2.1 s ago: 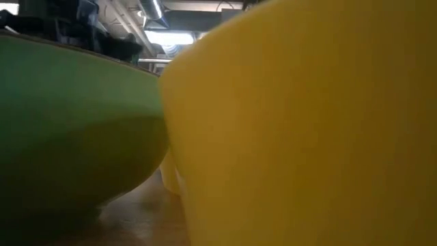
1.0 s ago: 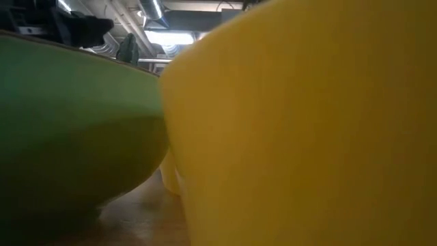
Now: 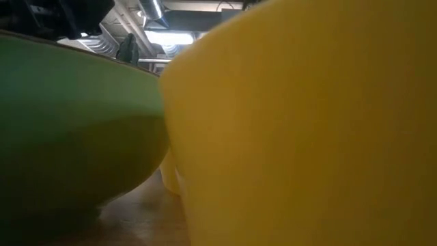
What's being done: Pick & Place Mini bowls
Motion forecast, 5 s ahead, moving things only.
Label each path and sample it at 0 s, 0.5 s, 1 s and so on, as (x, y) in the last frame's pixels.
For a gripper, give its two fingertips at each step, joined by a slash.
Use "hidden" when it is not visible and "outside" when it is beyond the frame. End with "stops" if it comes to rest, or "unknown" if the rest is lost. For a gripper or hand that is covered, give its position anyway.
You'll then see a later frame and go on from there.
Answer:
robot's left gripper: (112, 1)/(112, 0) (112, 0)/(112, 0) (112, 0)/(112, 0) (112, 1)/(112, 1) (112, 1)/(112, 1) (112, 1)/(112, 1) (112, 2)/(112, 1) (112, 2)/(112, 2) (113, 2)/(112, 2) (116, 5)/(115, 5) (118, 8)/(118, 8)
robot's right gripper: outside outside (233, 31)/(228, 42) (220, 67)/(226, 88) (227, 122)/(232, 129) (227, 129)/(233, 135) (234, 147)/(239, 148) (238, 150)/(238, 150) (205, 31)/(205, 32) outside outside

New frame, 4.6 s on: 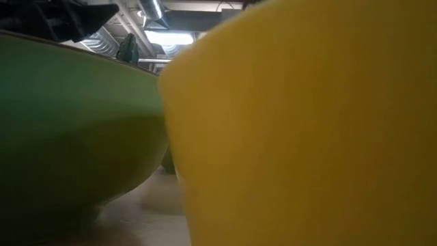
robot's right gripper: outside outside outside (327, 15)/(327, 16) (290, 28)/(290, 28) (266, 59)/(266, 59) (253, 99)/(253, 99) (251, 111)/(251, 111) (247, 123)/(247, 123) (242, 123)/(242, 123) (241, 121)/(241, 122)

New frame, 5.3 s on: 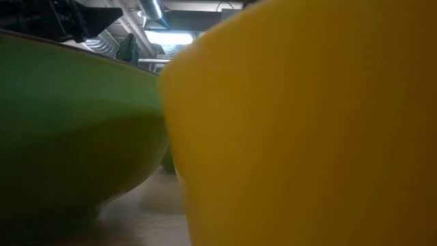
robot's right gripper: (236, 110)/(237, 111) (207, 24)/(206, 30) outside (369, 23)/(368, 23) (402, 101)/(401, 102) (400, 100)/(396, 103) (399, 105)/(397, 113) (412, 138)/(407, 139) (410, 158)/(402, 156) (423, 159)/(421, 159) (373, 123)/(372, 123)

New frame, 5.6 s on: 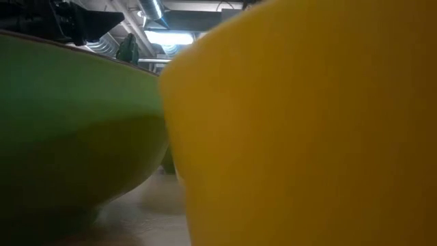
robot's left gripper: (123, 16)/(123, 16) (123, 16)/(123, 16) (123, 16)/(123, 16) (124, 17)/(124, 17) (124, 17)/(124, 17) (124, 17)/(123, 17) (124, 18)/(124, 18) (126, 22)/(126, 22) stops
robot's right gripper: (330, 18)/(329, 19) (340, 3)/(340, 4) (372, 79)/(371, 80) (363, 78)/(363, 79) (313, 19)/(313, 20) (280, 38)/(280, 38) (284, 76)/(284, 76) (285, 100)/(284, 100) (286, 122)/(285, 122) (279, 123)/(277, 123) (279, 123)/(278, 122)

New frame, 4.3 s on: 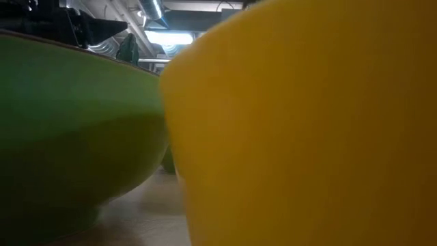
robot's right gripper: (279, 123)/(278, 123) (277, 123)/(275, 123) (277, 111)/(277, 110) (280, 102)/(280, 102) (287, 119)/(287, 119) (281, 114)/(281, 114) (269, 112)/(269, 112) (272, 117)/(272, 117) (272, 116)/(272, 116) outside outside

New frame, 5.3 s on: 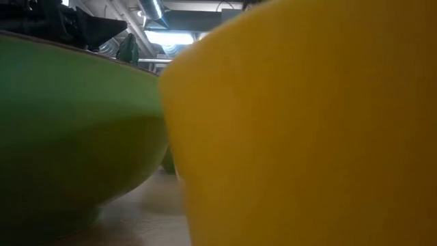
robot's left gripper: (126, 24)/(126, 24) (126, 24)/(126, 24) (126, 25)/(126, 25) outside outside outside (43, 13)/(29, 3) outside (10, 93)/outside outside outside
robot's right gripper: outside outside (371, 1)/(371, 2) (362, 13)/(361, 14) (370, 10)/(369, 11) (371, 10)/(370, 11) (371, 19)/(370, 19) (371, 19)/(370, 19) (371, 20)/(370, 21) (371, 21)/(370, 22) (371, 28)/(370, 28)

